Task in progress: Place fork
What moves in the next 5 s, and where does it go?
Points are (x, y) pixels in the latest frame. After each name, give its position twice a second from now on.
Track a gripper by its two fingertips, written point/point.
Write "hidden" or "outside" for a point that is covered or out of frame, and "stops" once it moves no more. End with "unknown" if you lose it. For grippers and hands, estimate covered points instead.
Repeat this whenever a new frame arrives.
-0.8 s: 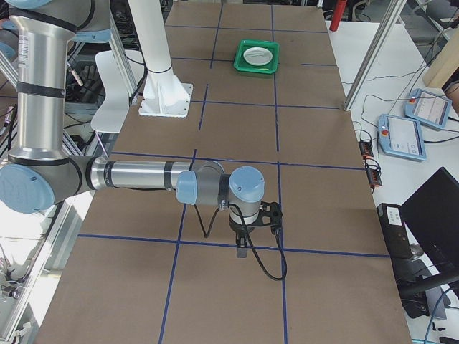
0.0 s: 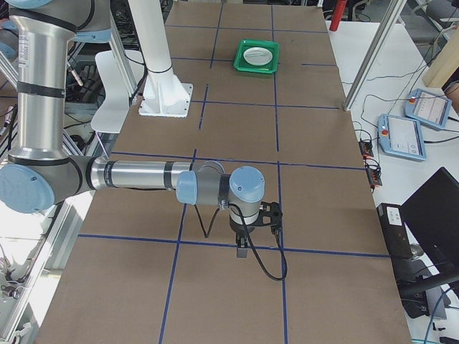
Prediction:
pale plastic fork: (257, 55) (257, 55) (257, 55) (257, 55) (257, 55) (257, 55) (257, 55) (257, 55) (257, 54) (256, 50) (256, 46)
right gripper: outside outside outside (261, 51)/(261, 48) (256, 56)/(256, 53) (255, 57)/(255, 54) (255, 57)/(255, 55) (255, 56)/(255, 55) (255, 55)/(255, 53) (255, 51)/(255, 49) (255, 47)/(255, 45)

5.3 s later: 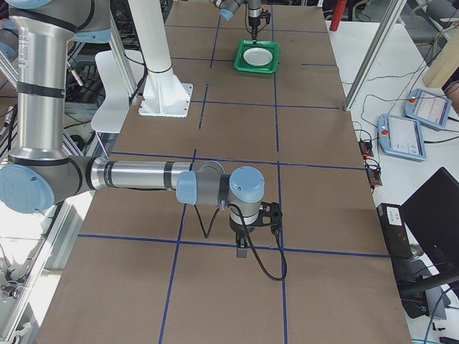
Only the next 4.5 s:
pale plastic fork: (256, 43) (259, 34) (262, 25) (264, 17) hidden hidden hidden hidden hidden hidden
right gripper: (255, 44)/(255, 42) (257, 35)/(257, 33) (260, 26)/(260, 25) (263, 17)/(263, 16) outside outside outside outside outside outside

